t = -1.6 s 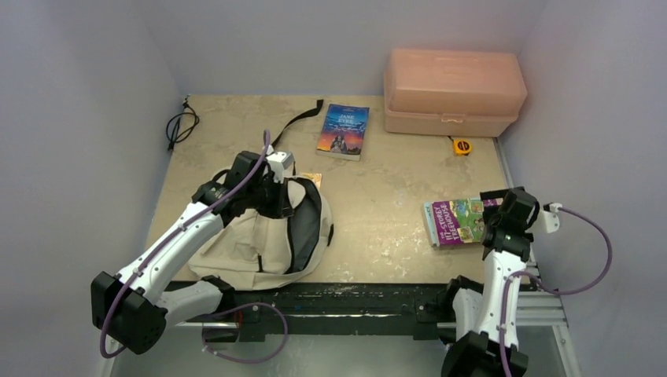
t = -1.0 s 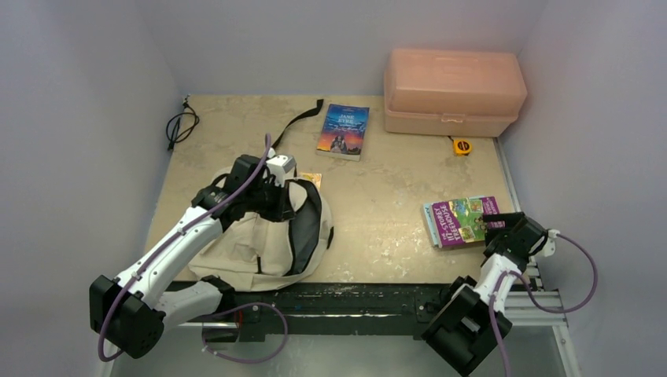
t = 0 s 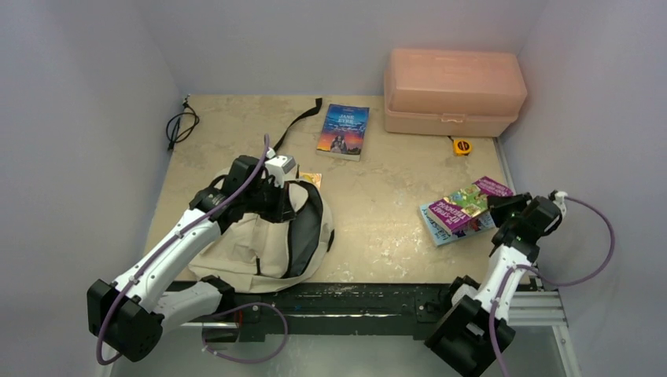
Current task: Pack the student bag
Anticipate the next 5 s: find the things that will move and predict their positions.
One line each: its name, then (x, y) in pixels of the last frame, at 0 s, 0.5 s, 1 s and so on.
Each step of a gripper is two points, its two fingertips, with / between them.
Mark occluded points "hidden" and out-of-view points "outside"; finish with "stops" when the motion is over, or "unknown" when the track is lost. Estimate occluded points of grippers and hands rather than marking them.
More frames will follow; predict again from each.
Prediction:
purple and green book: (470, 205) (418, 208) (372, 211) (359, 216) (359, 219) (360, 222) (360, 229) (357, 228) (350, 201) (323, 243) (320, 247)
robot's left gripper: (295, 215)/(296, 216) (285, 210)/(286, 211) (283, 210)/(284, 210) (286, 212)/(287, 212) (330, 212)/(342, 219) (360, 232)/(361, 232) (366, 237)/(367, 237) (363, 233)/(365, 234) (292, 162)/(314, 172) (309, 185)/(324, 205) (317, 223)/(319, 225)
robot's right gripper: (489, 197)/(491, 202) (418, 176)/(423, 178) (368, 189)/(371, 190) (360, 198)/(365, 200) (360, 201)/(366, 203) (360, 201)/(366, 205) (364, 211)/(372, 217) (368, 221)/(371, 222) (363, 179)/(366, 177) (329, 228)/(328, 223) (328, 230)/(327, 226)

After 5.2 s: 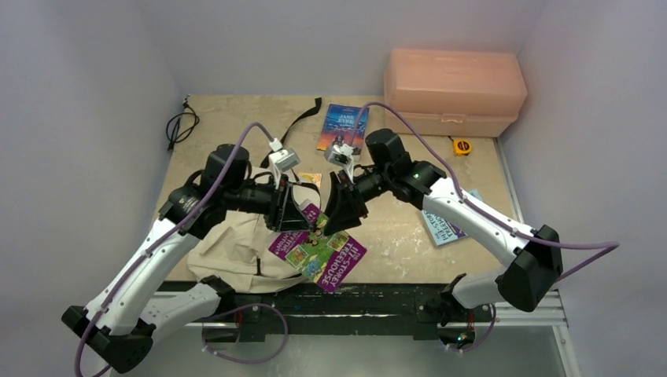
purple and green book: (317, 248) (300, 215) (304, 208) (346, 168) (363, 168) (359, 197) (337, 222) (299, 215) (278, 224) (290, 230) (291, 233)
robot's left gripper: (310, 221)/(312, 224) (279, 196)/(283, 199) (277, 189)/(281, 191) (254, 195)/(277, 191) (303, 225)/(319, 229) (298, 220)/(299, 220) (267, 197)/(268, 197) (275, 203)/(277, 203) (284, 205)/(285, 205) stops
robot's right gripper: (326, 232)/(322, 224) (323, 223)/(317, 209) (322, 210)/(317, 207) (340, 172)/(342, 172) (374, 180)/(379, 180) (370, 197)/(376, 198) (346, 229)/(349, 230) (306, 211)/(310, 215) (278, 217)/(284, 222) (291, 230)/(306, 235) (304, 242)/(322, 241)

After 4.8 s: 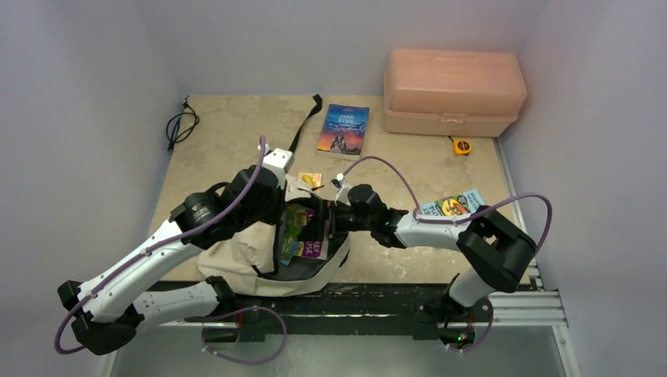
light blue book: (455, 218) (455, 218) (455, 218) (455, 218) (455, 218) (455, 218) (455, 218) (455, 218) (455, 218) (455, 218) (438, 210)
robot's left gripper: (284, 205)/(286, 205) (290, 208)/(292, 208) (293, 211)/(294, 211) (293, 210)/(294, 210) (294, 208)/(295, 209) (291, 208)/(292, 208) (290, 208)/(292, 209) (292, 212)/(293, 212) (298, 216)/(299, 216) (303, 221)/(304, 221) (303, 222)/(306, 223)
robot's right gripper: (299, 236)/(317, 236) (297, 238)/(310, 238) (302, 243)/(320, 241) (309, 239)/(312, 240) (289, 223)/(294, 226) (294, 226)/(311, 229) (294, 235)/(315, 235) (319, 209)/(343, 205) (416, 186)/(439, 203) (475, 204)/(486, 232) (451, 193)/(470, 212)

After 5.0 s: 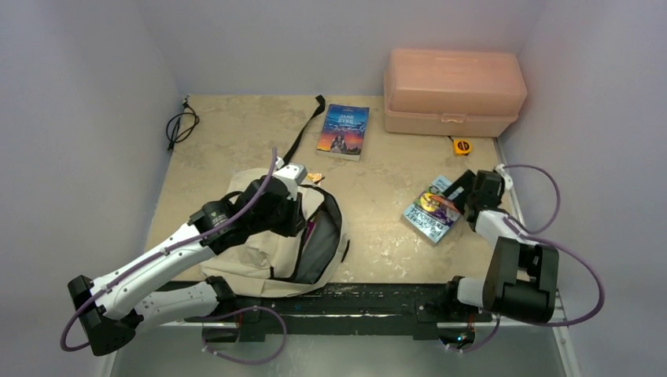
light blue book: (437, 209) (402, 206) (395, 205) (395, 205) (393, 205) (385, 205) (377, 202) (370, 183) (362, 171) (354, 172) (347, 174)
robot's left gripper: (303, 222)/(306, 223) (312, 208)/(331, 216) (385, 199)/(393, 201) (381, 213)/(382, 213) (380, 214)/(380, 214) (383, 213)/(384, 214) (378, 215)/(380, 215) (340, 187)/(364, 189) (323, 184)/(343, 175) (343, 172)/(350, 166) (342, 172)/(344, 170)
robot's right gripper: (447, 191)/(466, 210) (399, 188)/(421, 198) (407, 197)/(423, 209) (404, 199)/(417, 209) (399, 200)/(410, 207) (399, 201)/(404, 205) (392, 203)/(393, 204) (389, 182)/(390, 183) (382, 166)/(382, 167) (375, 165)/(375, 167) (371, 168)/(370, 171)

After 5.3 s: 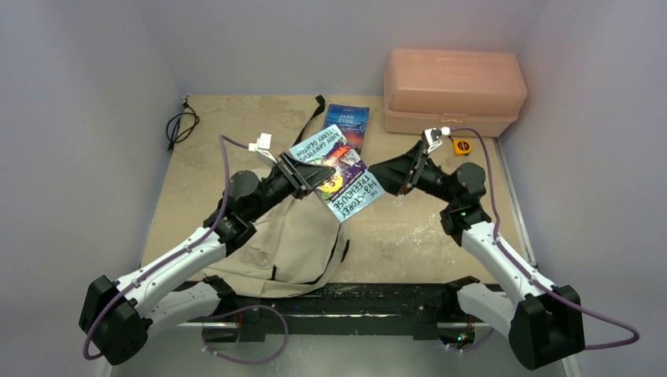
light blue book: (337, 173) (331, 161) (331, 159) (353, 167) (382, 170) (383, 177) (379, 179) (362, 185) (347, 223) (332, 226) (315, 221)
robot's left gripper: (331, 169)/(332, 167) (324, 154)/(324, 151) (320, 160)/(321, 157) (318, 218)/(331, 214) (327, 235)/(340, 239) (320, 238)/(336, 244) (322, 238)/(326, 239) (291, 215)/(292, 215) (276, 204)/(277, 204) (290, 208)/(291, 209) (295, 211)/(296, 211)
robot's right gripper: (370, 166)/(366, 177) (352, 175)/(347, 185) (341, 182)/(340, 184) (362, 175)/(365, 177) (385, 191)/(389, 193) (387, 196)/(391, 197) (383, 198)/(387, 199) (373, 203)/(377, 203) (364, 236)/(366, 236) (348, 239)/(350, 241) (322, 229)/(324, 231)

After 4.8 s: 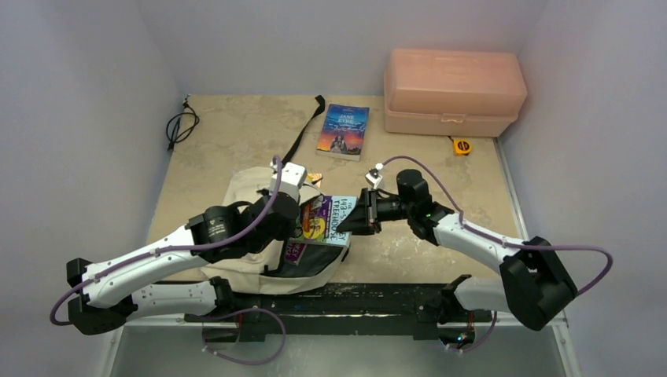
light blue book: (322, 220) (300, 225) (299, 230) (306, 233) (291, 234) (292, 235) hidden hidden hidden hidden hidden
robot's left gripper: (295, 211)/(296, 211) (296, 211)/(297, 211) (294, 210)/(296, 211) (300, 212)/(301, 212) (311, 216)/(312, 217) (308, 215)/(309, 216) (311, 225)/(312, 225) (322, 227)/(344, 238) (309, 159)/(337, 161) (314, 126)/(339, 125) (314, 136)/(337, 131)
robot's right gripper: (336, 229)/(338, 232) (297, 235)/(303, 237) (302, 244)/(319, 244) (313, 243)/(332, 242) (302, 242)/(308, 242) (307, 241)/(321, 240) (340, 214)/(347, 213) (358, 169)/(371, 173) (352, 152)/(363, 160) (350, 147)/(361, 155) (351, 141)/(362, 148)

